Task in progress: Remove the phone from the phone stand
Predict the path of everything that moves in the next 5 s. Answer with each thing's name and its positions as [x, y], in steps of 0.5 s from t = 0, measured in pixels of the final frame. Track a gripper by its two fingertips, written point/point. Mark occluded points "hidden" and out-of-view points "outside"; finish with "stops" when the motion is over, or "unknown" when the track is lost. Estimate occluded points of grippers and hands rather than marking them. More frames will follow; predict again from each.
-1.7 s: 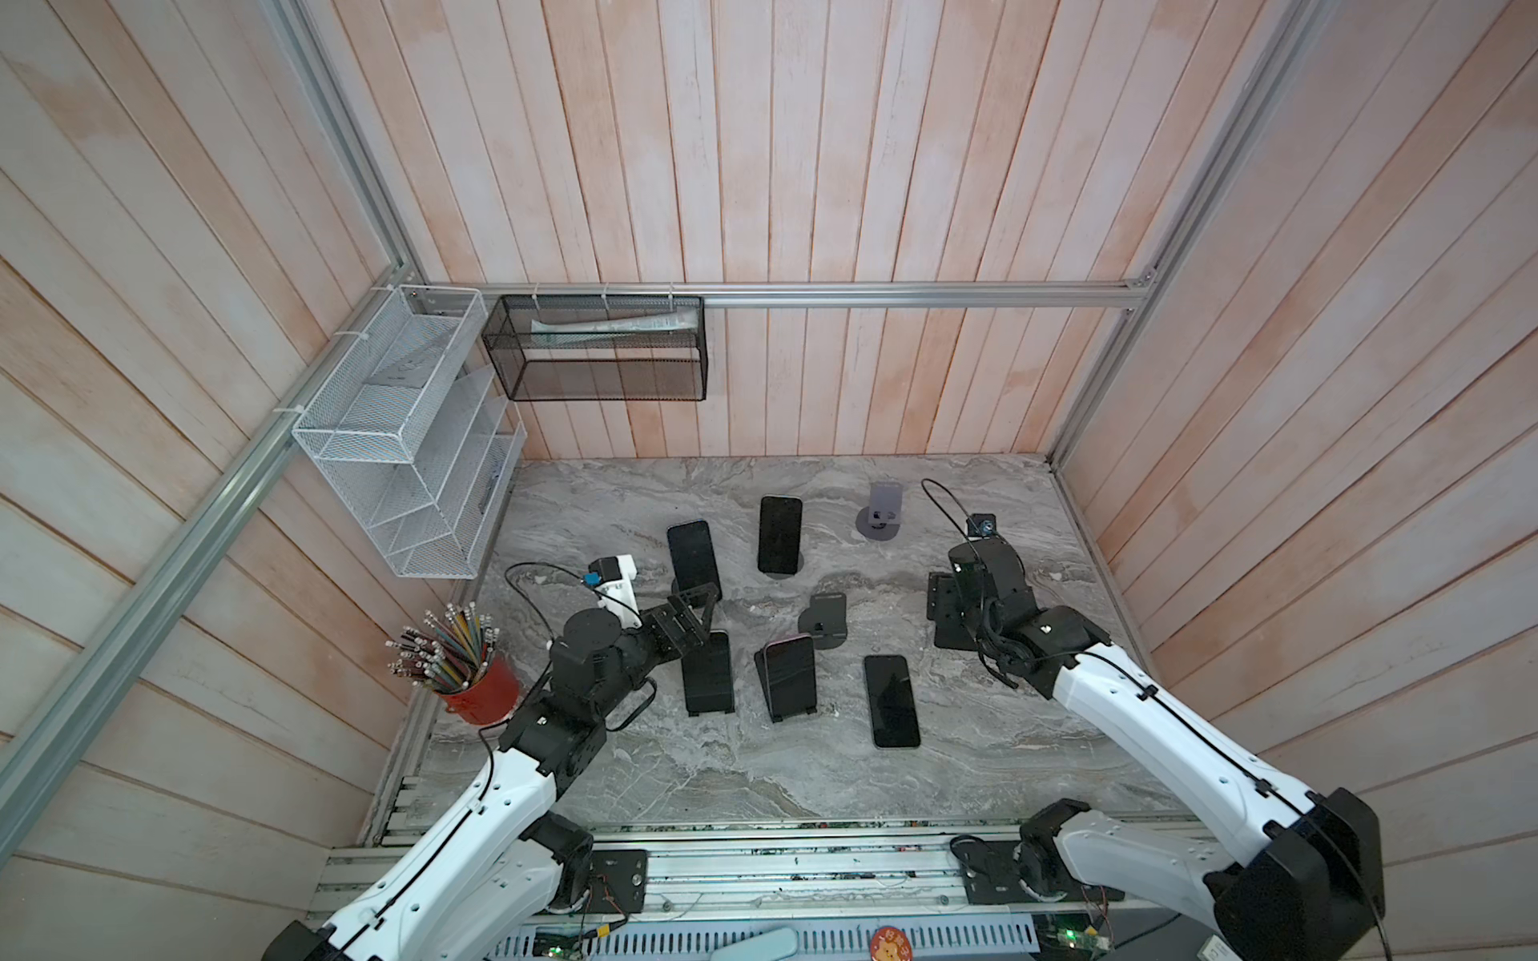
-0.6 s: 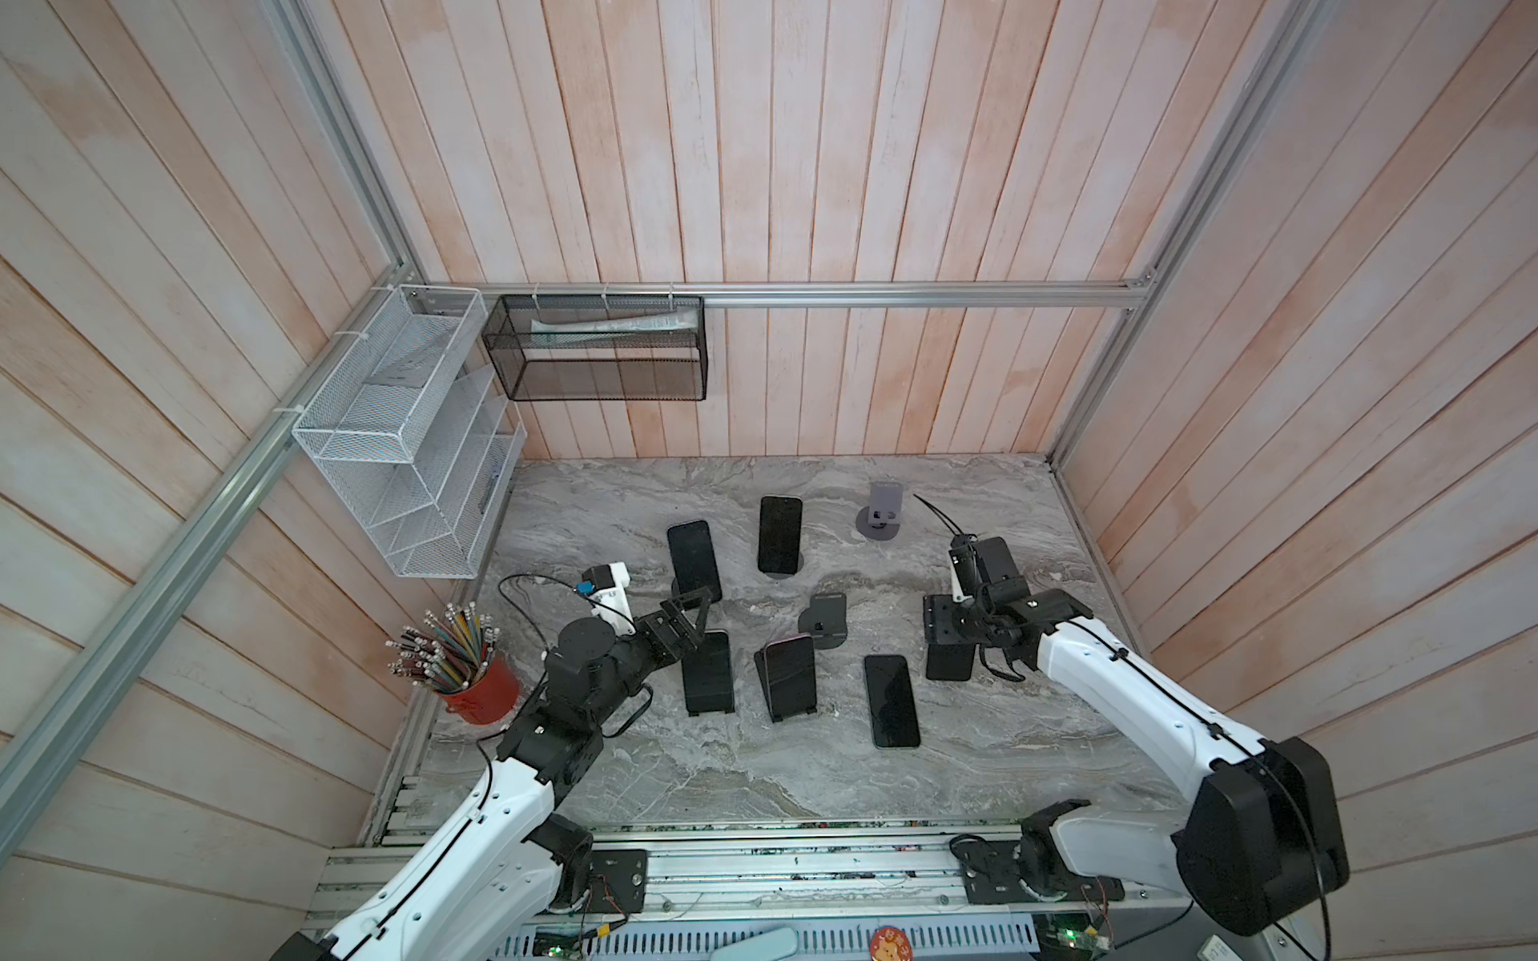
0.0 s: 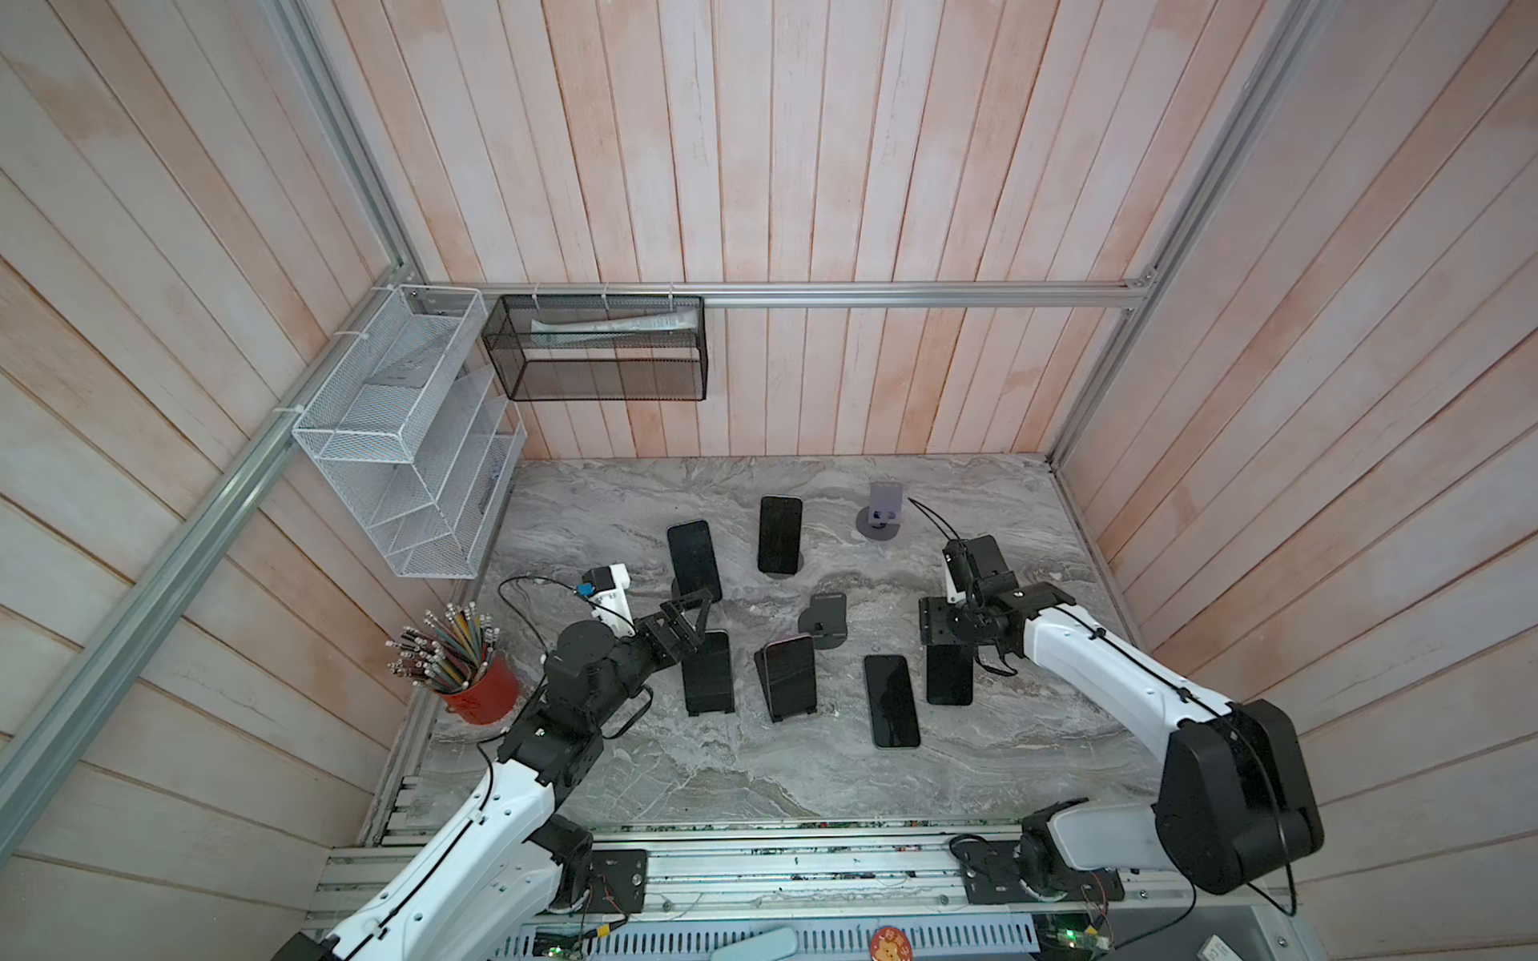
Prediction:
black smartphone: [949, 663] [948, 683] [947, 702] stops
robot's left gripper: [672, 612]/[709, 594] [674, 612]/[710, 593] [676, 613]/[712, 594] [676, 613]/[711, 595] [675, 615]/[711, 596] [673, 620]/[710, 601] [660, 633]/[697, 609] [644, 639]/[682, 612] stops
robot's right gripper: [922, 624]/[967, 624] [919, 640]/[962, 640] [917, 663]/[960, 665] [914, 664]/[959, 666] [909, 655]/[954, 658] [910, 629]/[954, 636] [841, 571]/[894, 574] [808, 590]/[861, 590] [810, 601]/[852, 600] [824, 596]/[859, 595] [852, 564]/[894, 563]

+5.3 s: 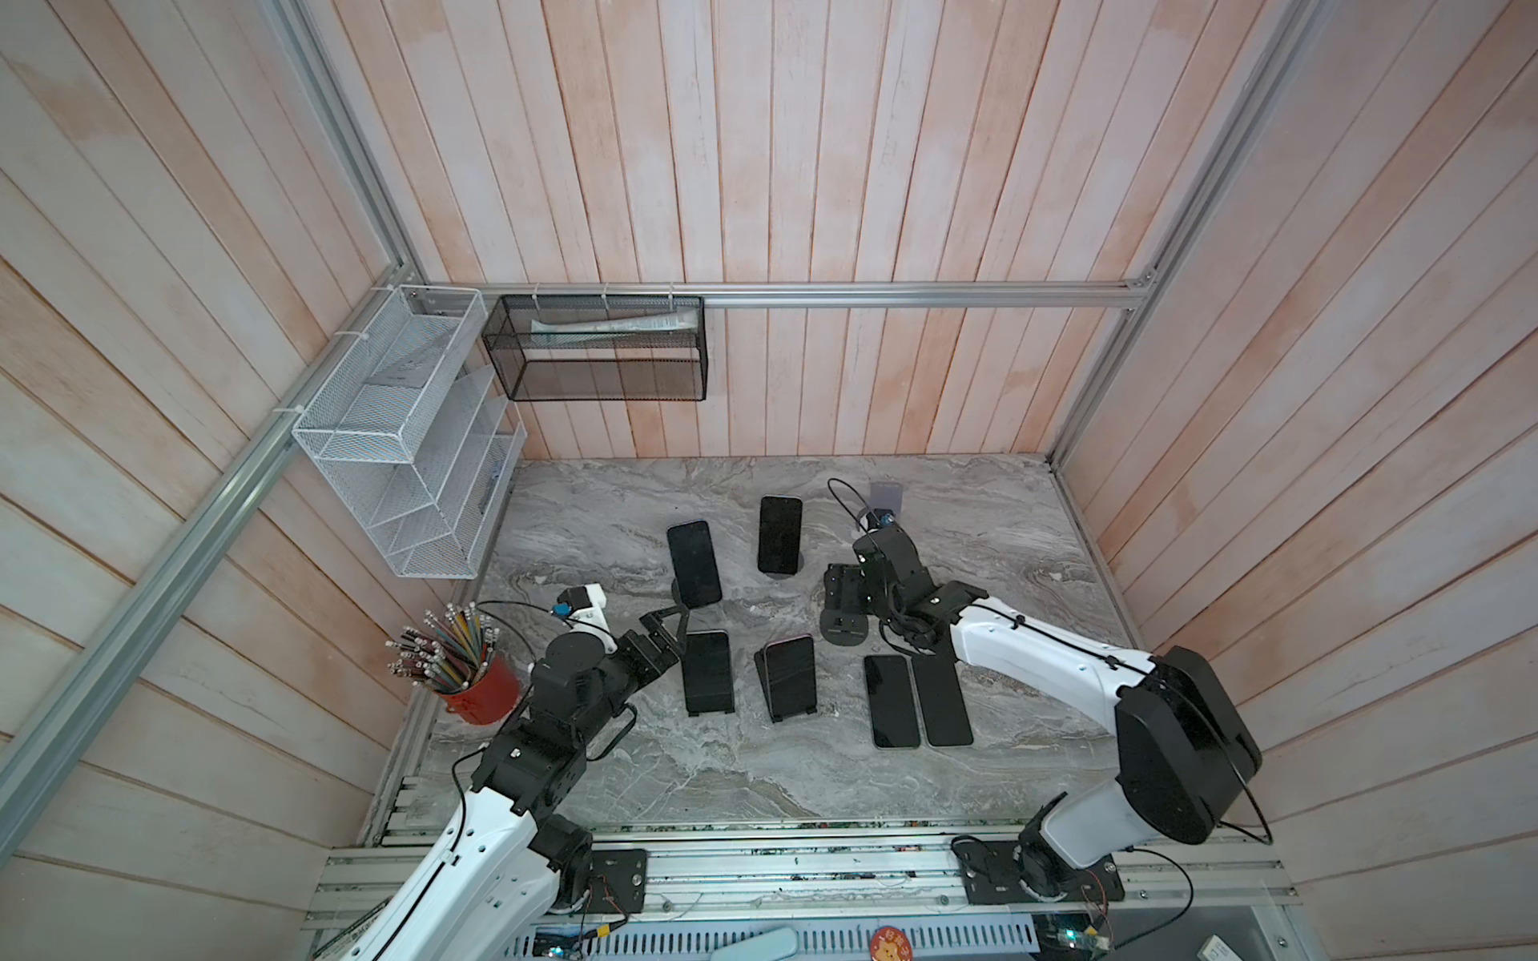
dark grey round-base phone stand: [843, 617] [852, 619] [865, 620] [877, 620] [886, 619] [888, 616] [876, 586] [853, 539] [835, 524] stops
robot's left gripper: [647, 637]/[686, 609] [646, 638]/[684, 612] [649, 639]/[687, 613] [652, 642]/[689, 615] [653, 642]/[690, 614] [656, 642]/[693, 615] [656, 641]/[692, 614] [656, 634]/[695, 606] [654, 631]/[695, 603] [660, 613]/[700, 586] [651, 593]/[694, 576]
robot's right gripper: [826, 577]/[876, 578] [839, 603]/[883, 604] [864, 606]/[906, 605] [876, 611]/[914, 609] [878, 607]/[916, 605] [882, 604]/[917, 603] [869, 573]/[903, 572] [842, 506]/[874, 503] [824, 504]/[854, 502] [816, 505]/[855, 503] [828, 507]/[873, 505]

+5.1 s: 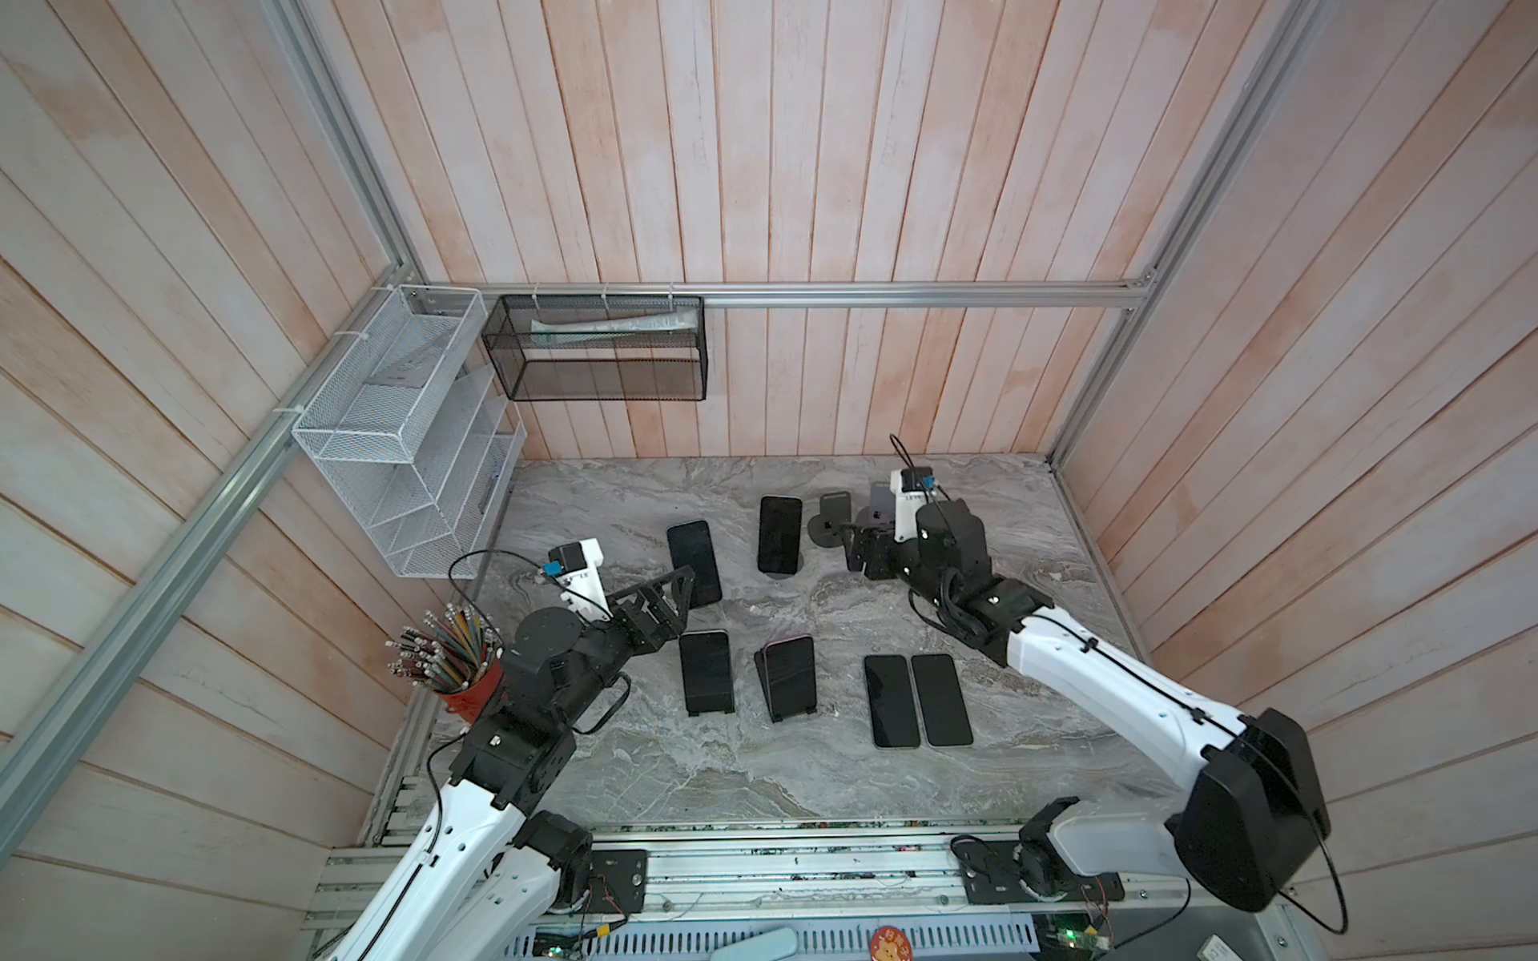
robot's left gripper: [648, 586]/[692, 572] [655, 595]/[694, 575] [625, 591]/[664, 559] [609, 601]/[650, 564] [610, 609]/[653, 577] [610, 613]/[654, 585] [606, 631]/[651, 605] [619, 643]/[663, 618] [621, 646]/[666, 624] stops
robot's right gripper: [841, 528]/[888, 526] [884, 605]/[930, 605] [917, 615]/[959, 619] [918, 622]/[957, 627] [911, 623]/[952, 629] [901, 627]/[937, 633] [835, 583]/[882, 585] [777, 621]/[830, 615] [758, 629]/[817, 620] [757, 637]/[816, 628] [759, 643]/[814, 637]

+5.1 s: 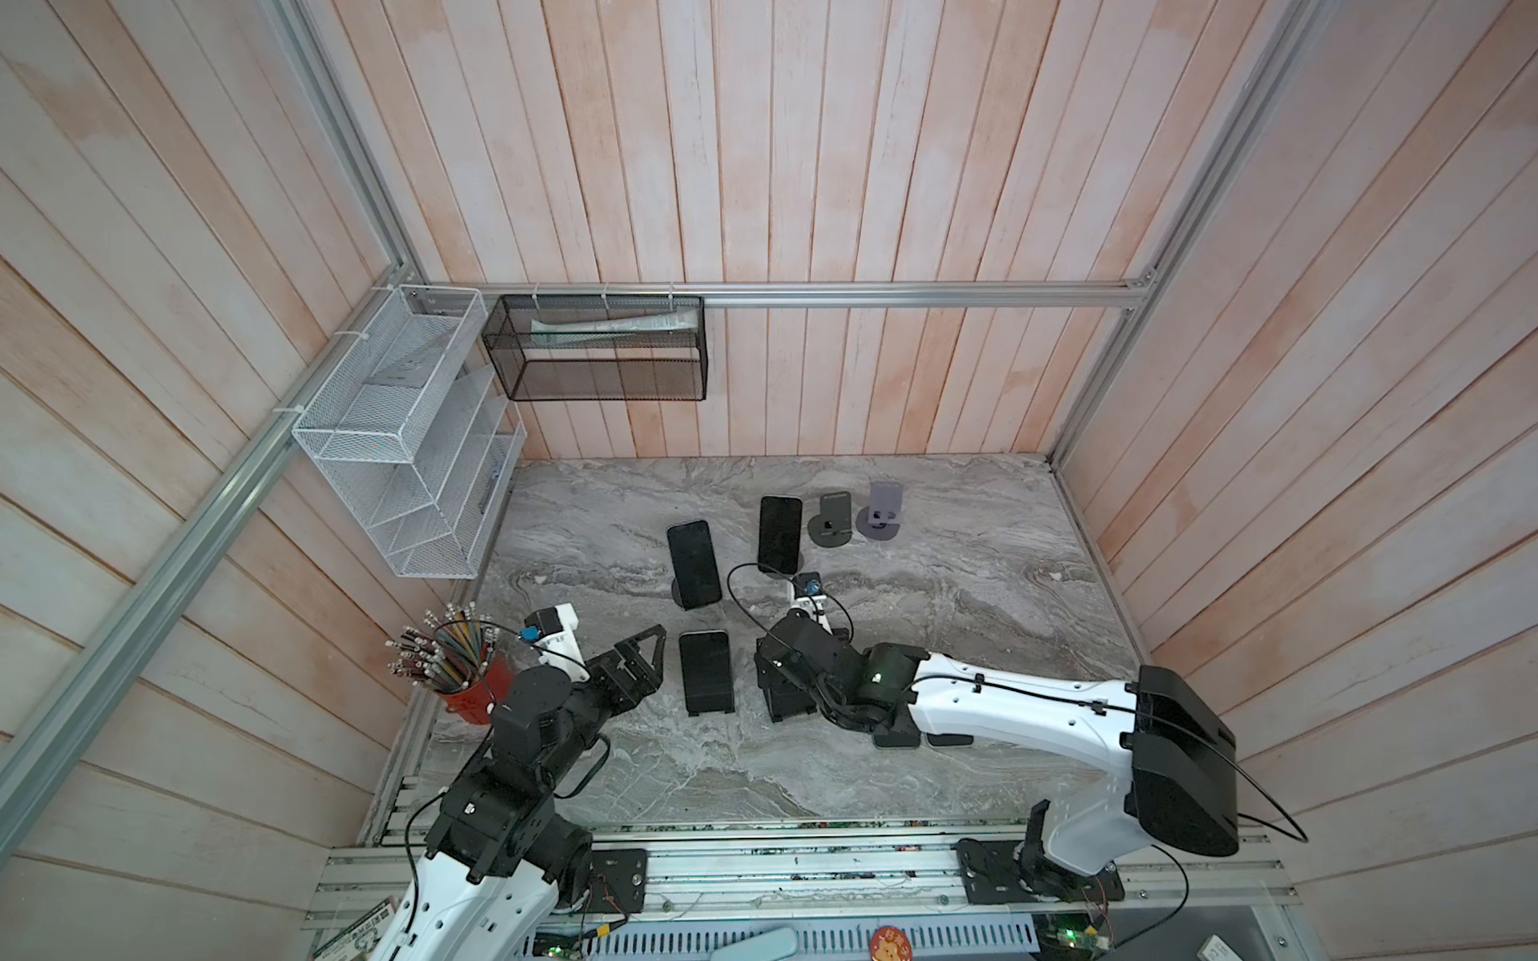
black smartphone with pink edge: [791, 675] [791, 675] [790, 675] [788, 675] [796, 664] [810, 648] [856, 608] [918, 580] stops
robot's left gripper: [618, 653]/[662, 631] [618, 656]/[663, 633] [618, 657]/[661, 633] [618, 657]/[662, 634] [624, 659]/[667, 635] [632, 652]/[675, 627] [639, 643]/[680, 618] [643, 641]/[683, 615] [651, 645]/[691, 618] stops
robot's right gripper: [760, 645]/[813, 638] [760, 646]/[812, 640] [764, 646]/[811, 640] [763, 649]/[810, 640] [769, 639]/[817, 629] [784, 627]/[833, 615] [841, 575]/[891, 569] [906, 546]/[955, 545] [916, 561]/[960, 560] [911, 570]/[953, 569] [903, 556]/[945, 555]

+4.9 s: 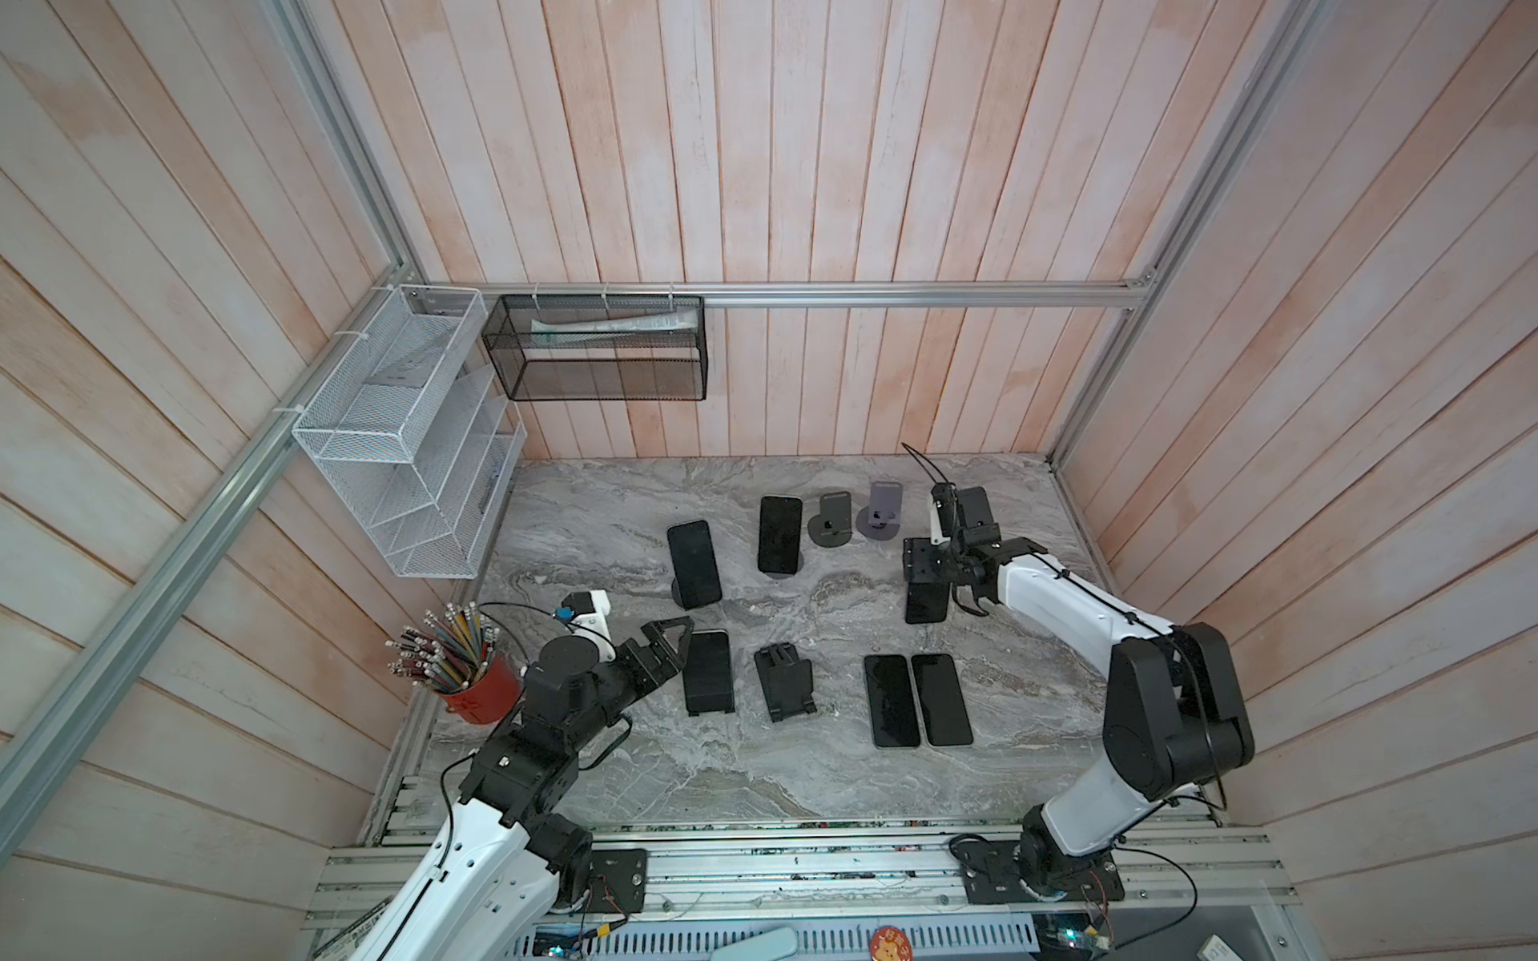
black smartphone with pink edge: [925, 584] [923, 581] [923, 596] [924, 608] stops
robot's left gripper: [653, 649]/[691, 622] [656, 650]/[694, 623] [659, 649]/[697, 621] [659, 649]/[697, 622] [655, 647]/[692, 620] [652, 650]/[690, 622] [646, 654]/[686, 625] [628, 654]/[670, 625] [623, 655]/[664, 626] [629, 669]/[668, 640] [629, 675]/[668, 645]
robot's right gripper: [905, 558]/[947, 558] [900, 551]/[941, 550] [897, 559]/[936, 559] [897, 580]/[936, 582] [897, 584]/[937, 586] [893, 581]/[937, 583] [892, 565]/[940, 567] [897, 538]/[948, 541] [803, 628]/[857, 619] [763, 682]/[816, 668] [774, 675]/[815, 666]

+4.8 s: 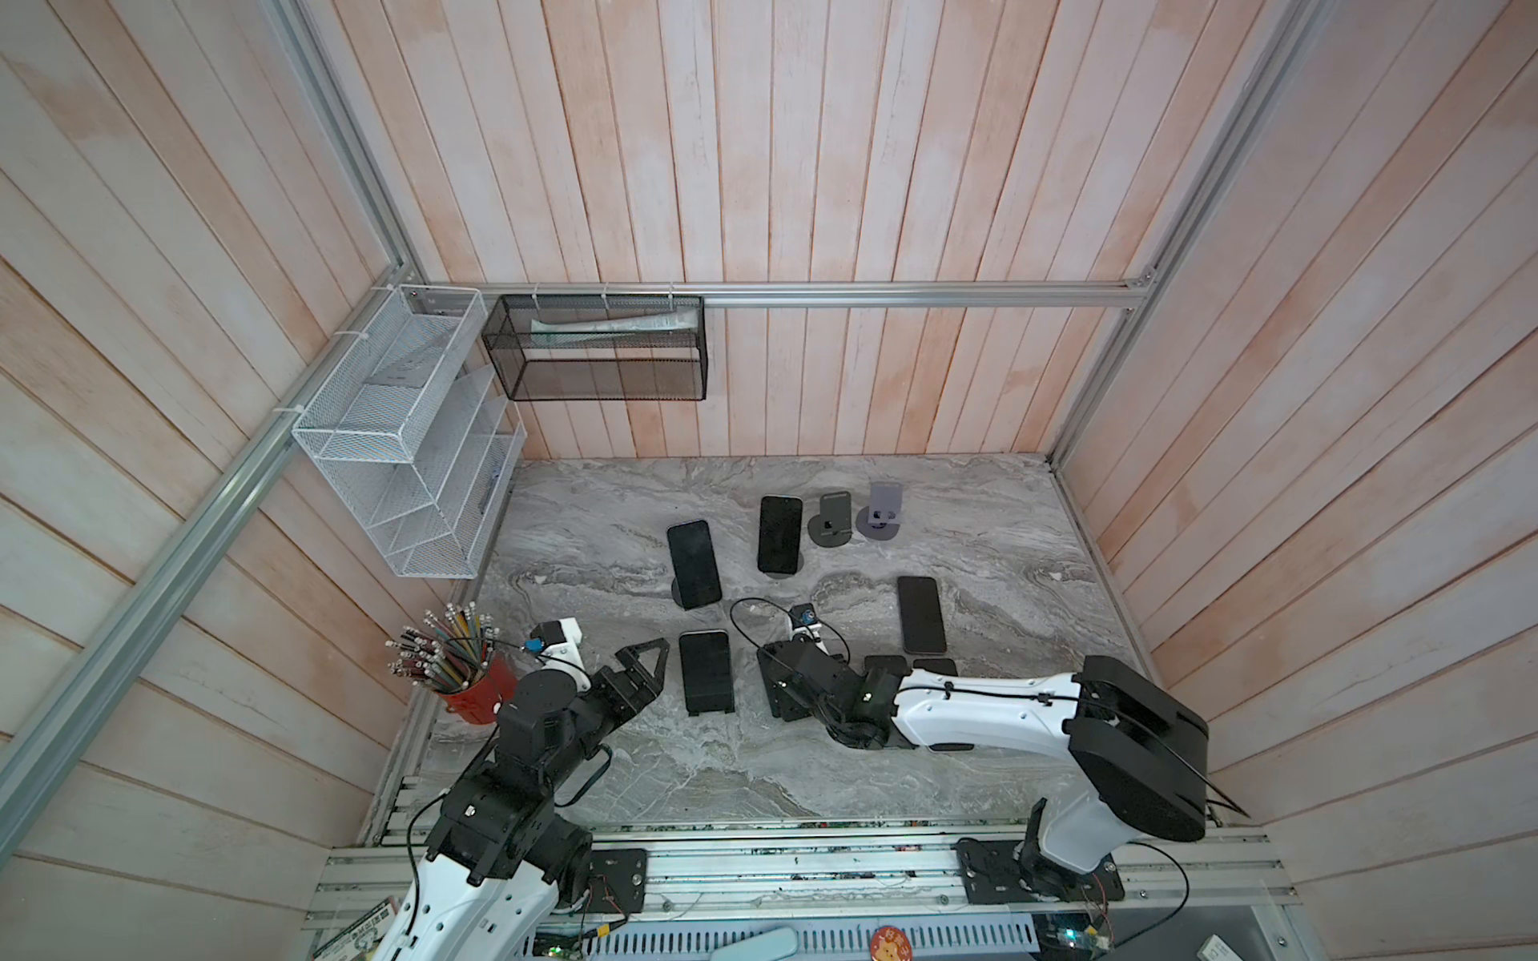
black folding phone stand: [786, 682] [824, 651] [932, 562] [959, 511] [940, 509] stops
robot's left gripper: [628, 674]/[666, 644] [630, 681]/[669, 651] [628, 678]/[663, 648] [624, 670]/[659, 638] [609, 651]/[647, 616] [611, 640]/[647, 604] [630, 655]/[661, 615] [636, 586]/[681, 557] [625, 634]/[670, 608] [641, 640]/[698, 620] [641, 650]/[692, 628]
robot's right gripper: [770, 678]/[813, 668] [784, 661]/[826, 650] [917, 548]/[963, 555] [951, 495]/[989, 505] [924, 496]/[959, 503] [913, 500]/[958, 508] [897, 500]/[947, 506] [892, 555]/[943, 561] [884, 585]/[932, 594] [886, 595]/[938, 607] [849, 611]/[899, 616]

